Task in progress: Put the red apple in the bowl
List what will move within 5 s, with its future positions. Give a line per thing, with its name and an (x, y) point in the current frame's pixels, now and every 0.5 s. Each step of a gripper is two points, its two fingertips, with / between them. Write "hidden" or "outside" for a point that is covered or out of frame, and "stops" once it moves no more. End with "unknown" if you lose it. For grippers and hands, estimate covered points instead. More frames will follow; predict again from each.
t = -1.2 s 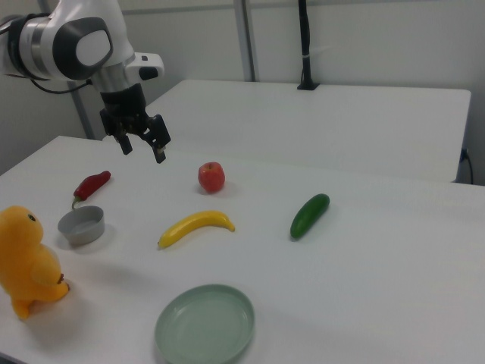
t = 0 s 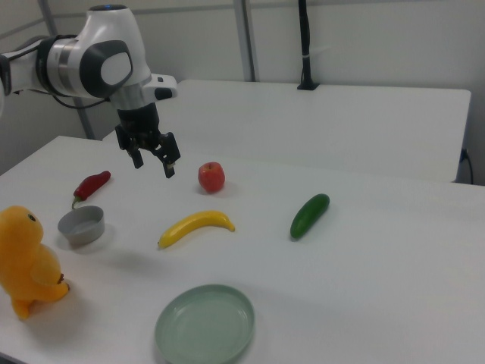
red apple: (211, 177) (211, 177) (211, 177) (212, 177) (215, 177) (212, 172) (192, 148) (153, 168) (112, 190) (74, 210) (75, 219)
gripper: (169, 176)/(140, 167) (187, 168)/(167, 153) (212, 156)/(191, 146) (217, 173)/(197, 165) (219, 175)/(198, 168) (222, 176)/(206, 172) (199, 148)/(183, 144) (129, 159)/(110, 156) (90, 191)/(70, 191) (81, 204)/(61, 205) (85, 202)/(57, 202)

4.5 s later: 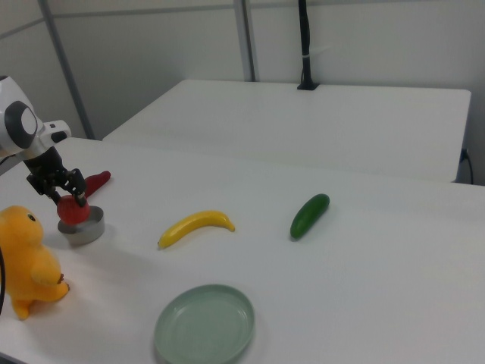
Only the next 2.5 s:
red apple: (74, 210) (75, 219) (76, 224) stops
gripper: (81, 204)/(61, 205) (85, 202)/(57, 203) (94, 193)/(68, 195) (136, 167)/(111, 161) (160, 168)/(134, 155) (156, 174)/(129, 162)

